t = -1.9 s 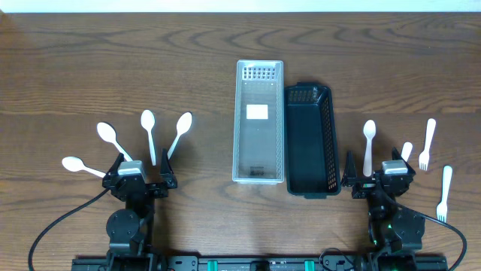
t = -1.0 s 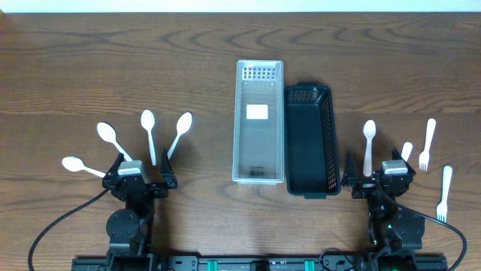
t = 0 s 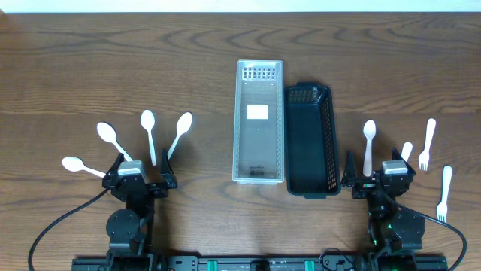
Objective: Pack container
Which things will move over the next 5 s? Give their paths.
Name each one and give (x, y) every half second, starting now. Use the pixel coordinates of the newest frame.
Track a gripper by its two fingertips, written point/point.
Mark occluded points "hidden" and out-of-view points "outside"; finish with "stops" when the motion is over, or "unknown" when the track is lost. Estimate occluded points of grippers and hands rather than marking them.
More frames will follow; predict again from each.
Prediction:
black plastic basket: (312, 140) (312, 140) (312, 140) (312, 140) (312, 140) (312, 140) (312, 140) (312, 140) (312, 140) (310, 128) (310, 128)
robot's left gripper: (122, 155)/(163, 151) (122, 155)/(163, 151) (122, 155)/(163, 151) (115, 164)/(156, 157) (104, 162)/(149, 153) stops
robot's right gripper: (349, 151)/(392, 149) (349, 151)/(392, 149) (349, 150)/(391, 150) (355, 149)/(397, 150) (352, 176)/(393, 180) (351, 197)/(351, 197) (321, 204)/(321, 204) (310, 198)/(310, 198) (312, 208)/(312, 208) (305, 193)/(305, 193) (305, 177)/(308, 176)

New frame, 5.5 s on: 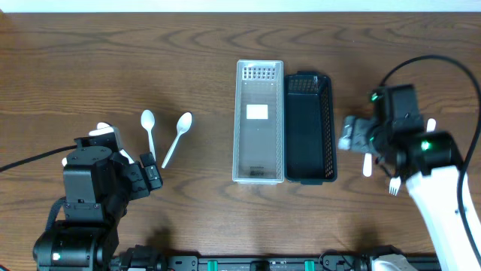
white plastic spoon with wide handle: (369, 148) (369, 148) (369, 148) (369, 147) (367, 147) (365, 126) (332, 117) (301, 135) (300, 139) stops
robot's right gripper: (351, 128)/(389, 136) (353, 130)/(388, 138) (354, 139)/(385, 147) (354, 140)/(376, 145) (362, 142)/(369, 144) (366, 140)/(369, 141) (324, 97)/(327, 97) (297, 126)/(307, 127) (340, 98)/(359, 103) (421, 134)/(442, 149) (395, 157)/(417, 175)

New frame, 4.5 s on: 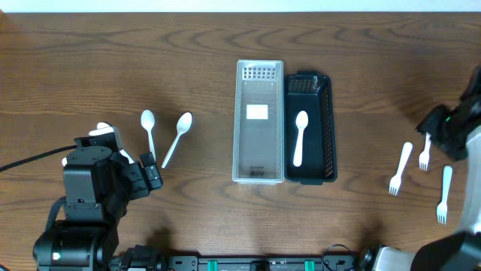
white plastic fork: (401, 169) (401, 169) (401, 169) (401, 168) (398, 162) (381, 139) (337, 131) (312, 129) (313, 135) stops
robot's right gripper: (421, 134)/(442, 149) (395, 157)/(417, 175) (390, 158)/(414, 176) (390, 166)/(404, 176) (396, 170)/(398, 171) (375, 118)/(377, 119) (317, 117)/(319, 117) (306, 127)/(317, 128) (410, 83)/(443, 97) (430, 128)/(468, 147) (409, 138)/(442, 154)

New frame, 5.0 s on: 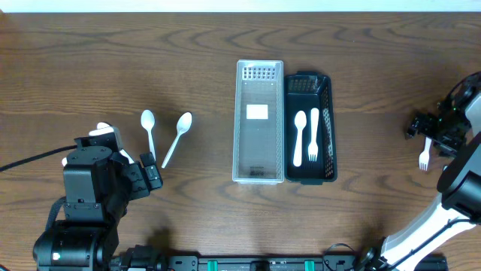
white plastic fork: (427, 145) (426, 143) (421, 141) (364, 96) (320, 117) (306, 135) stops
robot's right gripper: (409, 138)/(442, 154) (418, 144)/(429, 150) (418, 148)/(419, 149) (360, 90)/(362, 90) (304, 128)/(307, 128) (316, 107)/(331, 110) (443, 128)/(460, 143) (405, 166)/(431, 195) (415, 165)/(441, 195) (422, 182)/(451, 209) (433, 182)/(467, 208)

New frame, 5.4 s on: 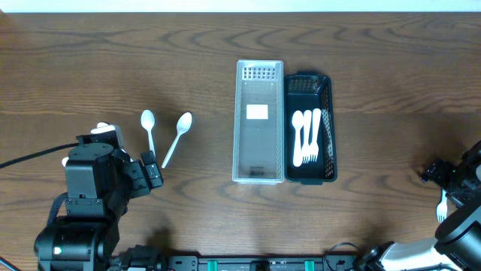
pale mint plastic fork: (444, 195) (442, 194) (440, 191) (436, 185) (432, 160) (383, 112) (336, 109) (314, 125) (309, 135) stops
robot's left gripper: (105, 165)/(151, 156) (105, 165)/(151, 156) (105, 165)/(151, 156) (105, 165)/(151, 156) (105, 165)/(151, 156) (105, 165)/(151, 156) (106, 168)/(151, 159) (106, 168)/(151, 159) (106, 168)/(151, 159) (115, 129)/(160, 125) (146, 114)/(181, 120)
robot's right gripper: (428, 182)/(460, 206) (426, 180)/(449, 197) (432, 184)/(442, 192) (434, 186)/(438, 189) (430, 162)/(434, 164) (383, 100)/(387, 101) (328, 106)/(331, 106) (310, 126)/(314, 126) (300, 116)/(317, 117) (358, 49)/(400, 58) (372, 77)/(411, 89)

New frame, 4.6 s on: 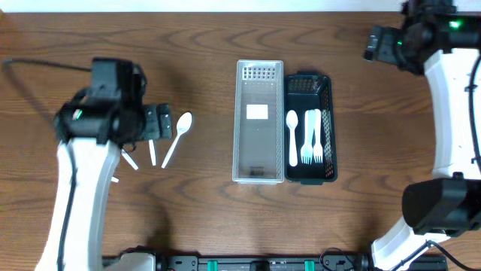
white plastic spoon with thin handle: (177, 139) (177, 139) (177, 139) (177, 139) (175, 140) (175, 142) (230, 114) (258, 124) (267, 137) (269, 141) (269, 141)
robot's left gripper: (124, 125)/(165, 123) (148, 114)/(183, 121) (155, 130)/(187, 137) (162, 136)/(183, 140) (173, 138)/(176, 138) (174, 142)/(174, 142) (225, 100)/(226, 101) (268, 123)/(269, 123) (246, 117)/(267, 121) (147, 96)/(177, 91) (132, 131)/(159, 123)
robot's right gripper: (374, 53)/(415, 64) (370, 81)/(408, 93) (369, 83)/(406, 95) stops

